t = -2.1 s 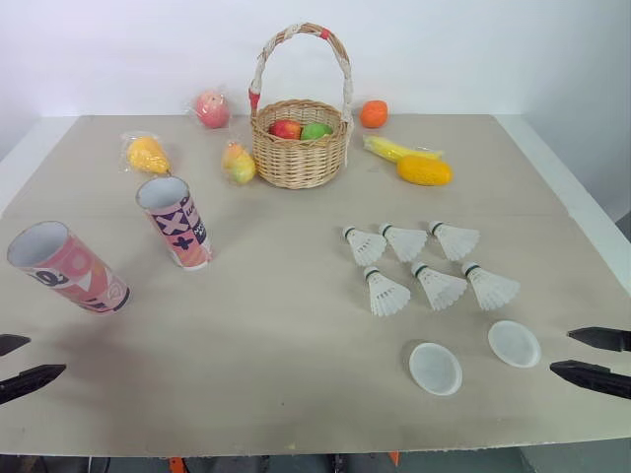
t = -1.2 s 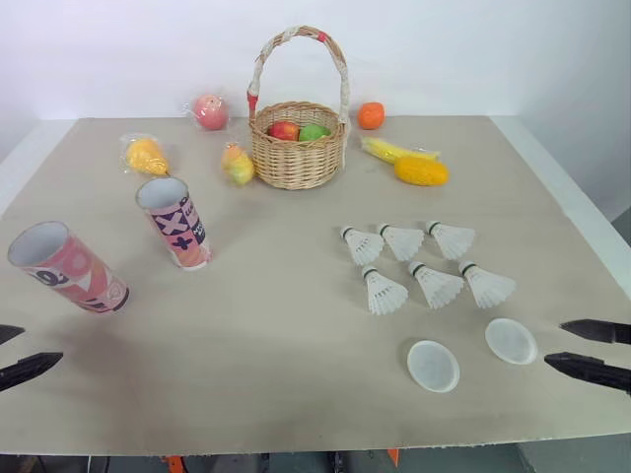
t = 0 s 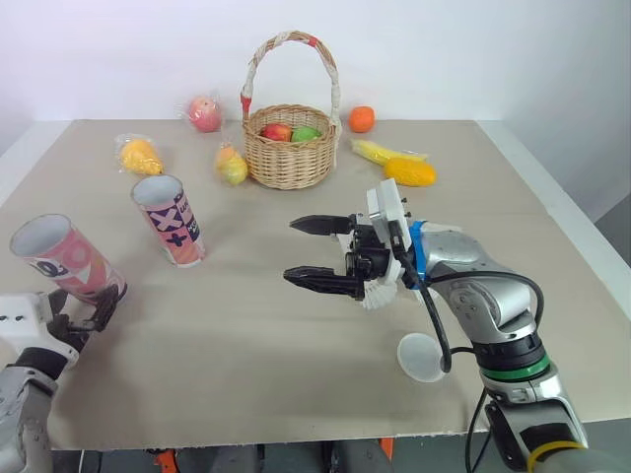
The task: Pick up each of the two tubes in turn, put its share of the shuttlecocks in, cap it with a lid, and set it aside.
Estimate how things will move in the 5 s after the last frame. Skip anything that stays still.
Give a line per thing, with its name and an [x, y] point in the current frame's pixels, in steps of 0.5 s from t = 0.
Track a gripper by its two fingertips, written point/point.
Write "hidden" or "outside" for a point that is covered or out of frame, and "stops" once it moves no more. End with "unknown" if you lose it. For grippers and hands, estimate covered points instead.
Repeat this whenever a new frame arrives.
pink tube with circle pattern: [70, 263] [71, 254] [77, 259] [117, 279] [178, 314] [185, 315] [188, 312] [192, 306] stops
white shuttlecock: [376, 287] [376, 287] [377, 288] [378, 288] [373, 286] [371, 285] [351, 271] [310, 276] [243, 283] hidden hidden
white shuttlecock: [353, 242] [353, 242] [355, 243] [356, 244] [352, 241] [352, 241] [339, 241] [321, 239] [305, 233] [293, 227] [294, 221]
left gripper: [69, 285]/[116, 286] [79, 266]/[132, 265] [82, 275]/[132, 276] [106, 295]/[146, 311] [156, 317]/[164, 359] [161, 315]/[169, 356] [165, 312]/[174, 352] [171, 306]/[180, 346] [176, 301]/[185, 340] [173, 305]/[182, 344] [175, 305]/[183, 345]
right gripper: [289, 225]/[283, 274] [282, 224]/[273, 272] [295, 231]/[285, 279] [333, 258]/[315, 299] [375, 298]/[342, 323] [369, 286]/[330, 292] [361, 284]/[347, 284] [326, 286]/[311, 292] [268, 278]/[254, 296] [296, 239]/[273, 263] [280, 228]/[257, 241]

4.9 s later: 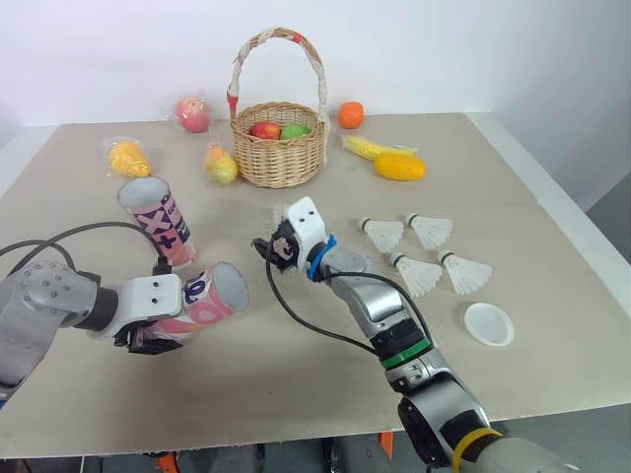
pink tube with circle pattern: [193, 304] [194, 304] [195, 304] [195, 304] [197, 303] [200, 302] [202, 302] [207, 302] [212, 301] stops
white shuttlecock: [292, 223] [305, 220] [319, 219] [325, 216] [306, 228] [260, 258] [237, 279] [238, 286] [244, 286] stops
left gripper: [175, 305]/[183, 345] [175, 305]/[184, 345] [176, 305]/[186, 345] [176, 305]/[186, 345] [178, 305]/[187, 344] [181, 304]/[190, 343] [183, 304]/[192, 343] [187, 303]/[197, 342] [192, 302]/[202, 341] stops
right gripper: [275, 229]/[251, 242] [299, 224]/[278, 236] [315, 216]/[295, 228] [320, 211]/[305, 220] [307, 226]/[298, 234] [272, 261]/[261, 271] [301, 255]/[279, 282] [403, 267]/[364, 292] [434, 279]/[393, 295] [416, 278]/[400, 279] [413, 270]/[403, 272]

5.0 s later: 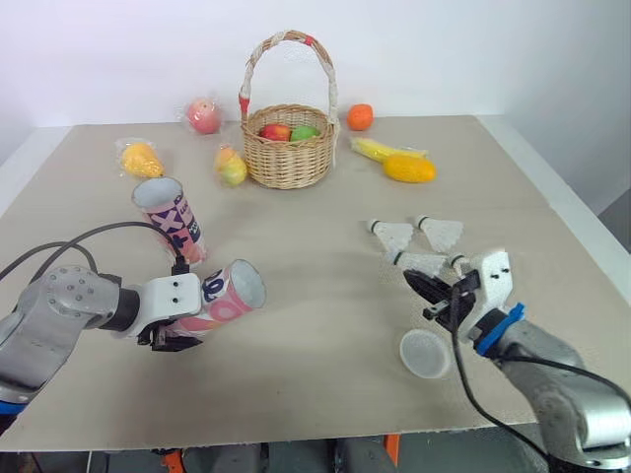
pink tube with circle pattern: [213, 301] [217, 298] [217, 299] [218, 298] [218, 298] [238, 295] [247, 293] [254, 289] [289, 273] [302, 273] [305, 278]
white shuttlecock: [418, 263] [299, 274] [252, 280] [249, 283] hidden [268, 278] [269, 278] [274, 274] [295, 252] [301, 253] [305, 258]
round white plastic lid: [424, 354] [424, 354] [424, 354] [424, 354] [424, 354] [420, 352] [419, 352] [419, 351] [418, 348] [418, 347] [414, 337]
left gripper: [193, 302]/[203, 341] [197, 299]/[207, 338] [197, 300]/[207, 340] [198, 299]/[208, 339] [199, 299]/[209, 339] [218, 299]/[229, 338] [226, 298]/[238, 337] [236, 294]/[249, 332] [286, 283]/[309, 310] [305, 283]/[333, 306] [307, 286]/[334, 310]
right gripper: [413, 270]/[403, 272] [312, 279]/[300, 292] [250, 273]/[249, 301] [255, 273]/[253, 280] [226, 286]/[226, 293] [275, 270]/[274, 277] [286, 259]/[285, 266] [291, 257]/[290, 269] [375, 274]/[374, 310] [405, 302]/[405, 343] [399, 307]/[399, 325]

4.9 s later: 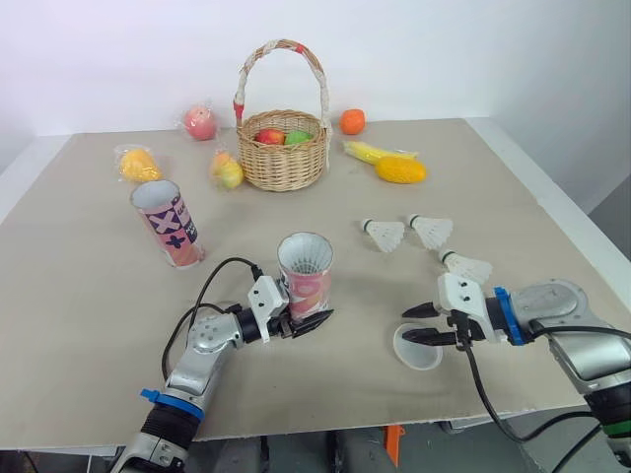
round white plastic lid: [418, 347] [399, 300] [334, 261] [306, 247] [306, 250] [310, 253] [311, 254] [312, 252] [312, 247] [312, 252] [315, 254]
right gripper: [401, 315]/[401, 336] [388, 273]/[387, 279] [320, 234]/[320, 241] [290, 220]/[291, 228] [288, 221]/[290, 230] [292, 227]/[294, 235] [294, 229]/[295, 236] [295, 226]/[296, 234] [295, 218]/[296, 227] [294, 223]/[296, 231] [297, 228]/[299, 235]

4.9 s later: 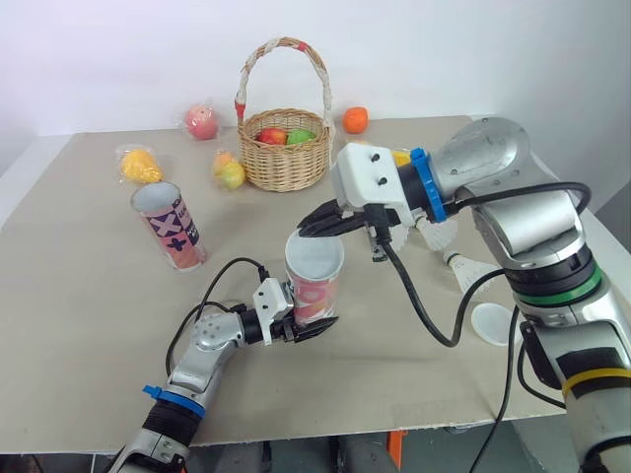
right gripper: [297, 227]/[299, 235] [298, 231]/[300, 239] [300, 235]/[301, 243] [297, 237]/[299, 244] [291, 235]/[293, 242] [288, 227]/[292, 243] [278, 189]/[292, 247] [289, 188]/[302, 233] [306, 224]/[314, 244] [314, 251]/[318, 257] [308, 260]/[314, 266]

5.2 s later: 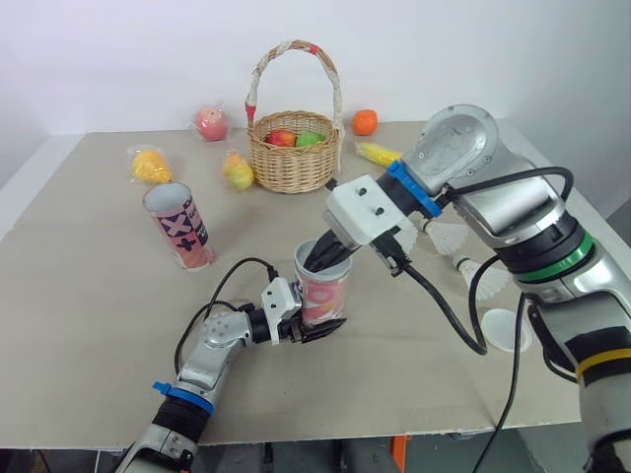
pink tube with circle pattern: [322, 284] [322, 287] [322, 290] [317, 290] [308, 287] [310, 286] [380, 276] [490, 259] [578, 246] stops
round white plastic lid: [323, 259] [324, 264] [324, 269] [319, 269] [308, 265] [311, 262] [389, 251] [510, 233] [607, 219] [615, 218] [607, 219]
left gripper: [320, 294]/[347, 319] [321, 296]/[347, 324] [322, 298]/[346, 328] [312, 298]/[331, 336] [290, 298]/[304, 342] [280, 292]/[293, 338] [309, 279]/[325, 324] [356, 264]/[380, 308] [392, 250]/[421, 295] [371, 253]/[396, 294] [282, 255]/[312, 284]
right gripper: [304, 265]/[312, 271] [312, 237]/[322, 267] [320, 208]/[333, 263] [334, 237]/[336, 290] [310, 273]/[299, 316] [308, 286]/[290, 321] [377, 276]/[355, 301] [485, 259]/[456, 276] [572, 247]/[537, 257] [603, 268]/[552, 266] [462, 233]/[421, 246]

